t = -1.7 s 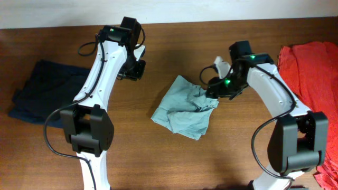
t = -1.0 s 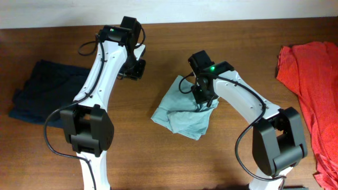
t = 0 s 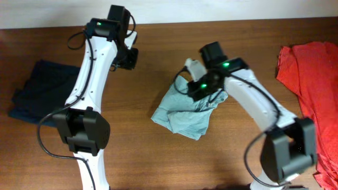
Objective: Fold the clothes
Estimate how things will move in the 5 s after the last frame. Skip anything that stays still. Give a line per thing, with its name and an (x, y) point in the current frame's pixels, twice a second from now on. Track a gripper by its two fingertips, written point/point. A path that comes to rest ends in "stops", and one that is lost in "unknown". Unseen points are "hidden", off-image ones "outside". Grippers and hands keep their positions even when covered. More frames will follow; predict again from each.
robot's left gripper: (123, 65)/(130, 66) (122, 66)/(129, 68) (122, 66)/(129, 68) (122, 67)/(129, 69) (125, 68)/(134, 69) (160, 78)/(166, 79) (168, 80)/(177, 83) (173, 82)/(175, 83) (169, 80)/(170, 80) (174, 72)/(180, 74) (178, 80)/(183, 82)
robot's right gripper: (186, 96)/(187, 95) (195, 127)/(196, 127) (178, 102)/(178, 102) (195, 131)/(195, 131) (193, 107)/(193, 107) (213, 99)/(214, 99) (204, 99)/(214, 100) (199, 107)/(205, 108) (210, 113)/(211, 113) (205, 103)/(212, 105) (200, 105)/(204, 106)

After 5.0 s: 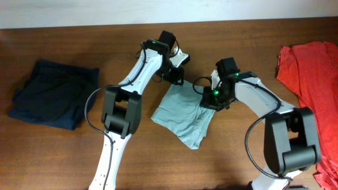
light blue-green garment: (186, 110) (188, 112) (189, 112) (189, 112) (186, 111) (182, 109) (179, 108) (178, 108) (178, 108) (180, 110) (150, 89)
robot's left gripper: (178, 80)/(183, 82) (176, 80)/(176, 80) (158, 71)/(162, 72) (168, 95)/(172, 96) (170, 105)/(170, 106) (168, 107)/(168, 107) (158, 104)/(160, 105) (148, 79)/(162, 83) (159, 91)/(171, 95) (168, 98)/(169, 98) (142, 68)/(143, 68)
robot's right gripper: (200, 105)/(204, 106) (209, 110)/(209, 110) (208, 112)/(219, 112) (201, 120)/(212, 120) (199, 121)/(208, 122) (204, 127)/(205, 127) (212, 126)/(223, 127) (209, 116)/(223, 118) (208, 111)/(221, 113) stops

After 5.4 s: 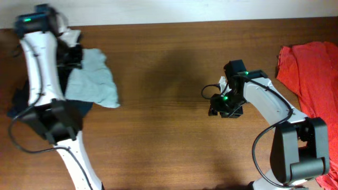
light blue-green garment: (89, 79) (61, 83) (60, 85) (59, 87) stops
robot's left gripper: (82, 68)/(84, 68) (37, 81)/(38, 80) (20, 94)/(32, 87) (26, 55)/(52, 55) (72, 67)/(108, 77) (82, 76)/(114, 84) (82, 76)/(114, 85) (82, 76)/(114, 85) (82, 76)/(114, 85) (82, 76)/(114, 85) (80, 79)/(112, 87)
robot's right gripper: (209, 114)/(221, 116) (209, 115)/(222, 117) (210, 117)/(222, 119) (220, 84)/(235, 84) (250, 90)/(285, 85) (248, 87)/(282, 83) (247, 94)/(281, 90) (247, 125)/(277, 125) (236, 127)/(263, 126) stops

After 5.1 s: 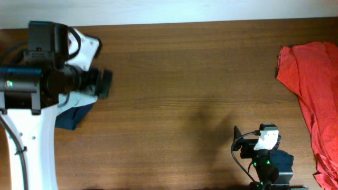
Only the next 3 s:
robot's left gripper: (75, 68)/(109, 77) (76, 80)/(110, 88) (88, 120)/(118, 126) (94, 125)/(122, 131) stops

